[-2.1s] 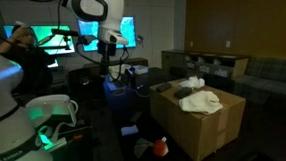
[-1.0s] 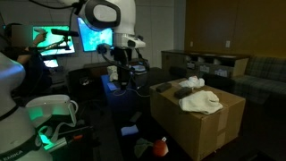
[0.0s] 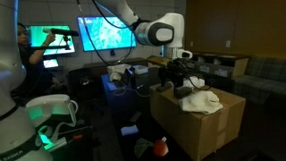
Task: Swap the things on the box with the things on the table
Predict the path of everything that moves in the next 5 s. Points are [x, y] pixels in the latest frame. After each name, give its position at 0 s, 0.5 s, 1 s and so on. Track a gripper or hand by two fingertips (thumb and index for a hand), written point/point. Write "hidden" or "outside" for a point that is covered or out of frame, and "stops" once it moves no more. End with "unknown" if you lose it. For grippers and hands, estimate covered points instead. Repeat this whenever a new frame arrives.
white cloth: [201, 102] [201, 102] [201, 102] [203, 104] [205, 104] [203, 104] [199, 107] [195, 112] [187, 124] [187, 144] [189, 157]
human hand on the left: [51, 35]/[54, 33] [52, 36]/[55, 35] [54, 40]/[57, 38] [55, 41]/[58, 40] [54, 40]/[57, 39] [50, 36]/[53, 35] [40, 33]/[44, 31] [33, 30]/[36, 28] outside outside outside
gripper: [175, 93]/[163, 87] [185, 93]/[172, 87] [192, 95]/[179, 91] [199, 102]/[185, 97] [202, 103]/[189, 99] [198, 103]/[193, 101] [192, 103]/[190, 102] [190, 104]/[188, 103] [184, 113]/[182, 111] [187, 135]/[185, 132] outside

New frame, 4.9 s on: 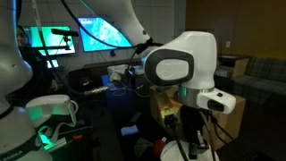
gripper: [193, 158]/[191, 154] outside outside outside outside outside outside outside outside outside outside

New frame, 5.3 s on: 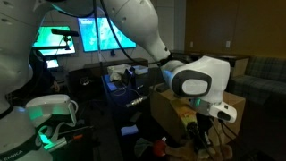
brown plush animal: [198, 153] [203, 118] [206, 100] [207, 98] [207, 99] [205, 98] stops
human hand on the left: outside [46, 31]/[49, 29] [55, 35]/[59, 35] [62, 39]/[65, 38] [63, 39]/[66, 38] [61, 38]/[64, 37] [59, 37]/[62, 36] [57, 36]/[60, 35] [55, 35]/[59, 34] [57, 38]/[61, 36] [59, 40]/[62, 39]
gripper: [195, 152]/[193, 148] [201, 118]/[199, 116] [206, 99]/[204, 97] [207, 98]/[204, 97] [209, 102]/[205, 100] [215, 99]/[203, 95] [209, 92]/[196, 87] [202, 89]/[190, 85] [207, 83]/[194, 80] [199, 85]/[188, 82] [193, 91]/[182, 87]

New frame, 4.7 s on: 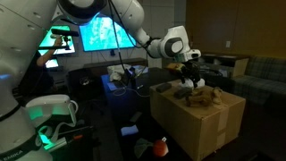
brown plush animal: [204, 97] [204, 97] [204, 97] [203, 97] [202, 97] [201, 97] [200, 97] [200, 97] [200, 96] [200, 98] [199, 100]
dark grey block: [183, 93] [183, 93] [183, 93] [183, 93] [183, 93] [181, 93] [181, 93] [180, 92] [180, 91] [176, 96] [169, 112]
human hand on the left: [58, 38]/[61, 37] [59, 41]/[62, 40] [60, 43]/[63, 41] [60, 43]/[63, 42] [59, 45]/[63, 44] [59, 45]/[63, 43] [58, 41]/[61, 40] [53, 37]/[57, 36] [41, 34]/[45, 33] [29, 36]/[33, 35] [25, 39]/[29, 38]
gripper: [196, 87]/[185, 84] [192, 93]/[181, 88] [192, 97]/[180, 92] [192, 99]/[180, 94] [190, 99]/[178, 94] [187, 100]/[175, 95] [182, 98]/[175, 95] [182, 98]/[175, 95] [182, 96]/[175, 92] [179, 103]/[171, 98] [168, 119]/[161, 112]

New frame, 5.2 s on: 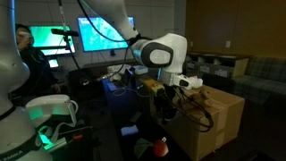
dark grey block: [166, 120] [163, 132] [160, 144] [157, 154] hidden hidden hidden hidden hidden hidden hidden
human hand on the left: [25, 39]/[29, 38] [27, 49]/[30, 47] [28, 58]/[32, 57] [30, 65]/[33, 64] [32, 66]/[35, 65] outside outside outside [40, 66]/[43, 65] stops
gripper: [165, 124]/[158, 117] [162, 128]/[156, 120] [152, 146]/[147, 136] outside/[150, 155] outside outside/[159, 159] outside/[161, 147] [167, 154]/[159, 140] [164, 150]/[155, 137] [163, 153]/[155, 140] [163, 153]/[158, 144]

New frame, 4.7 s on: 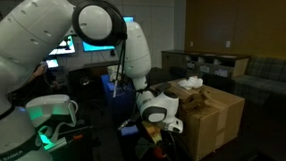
red plush radish with green leaves: [153, 148] [153, 148] [151, 142] [149, 135] [147, 128] [158, 108] [168, 90] [174, 84] [180, 86] [185, 88] [186, 90]
human hand on the left: [41, 67]/[45, 66] [42, 65]/[45, 64] [39, 56]/[42, 54] [36, 46]/[40, 44] [33, 36]/[37, 34] [41, 31]/[45, 30] [50, 28]/[54, 26] [59, 34]/[62, 33] [64, 40]/[67, 39] [65, 41]/[69, 40] [61, 38]/[65, 37]
gripper: [164, 154]/[155, 141] [163, 152]/[158, 146] [160, 149]/[159, 147] [153, 144]/[152, 142] [155, 128]/[153, 127] [166, 107]/[164, 106] [177, 87]/[175, 86] [182, 82]/[180, 81] [188, 84]/[187, 83] [194, 88]/[192, 87] [200, 90]/[192, 86]

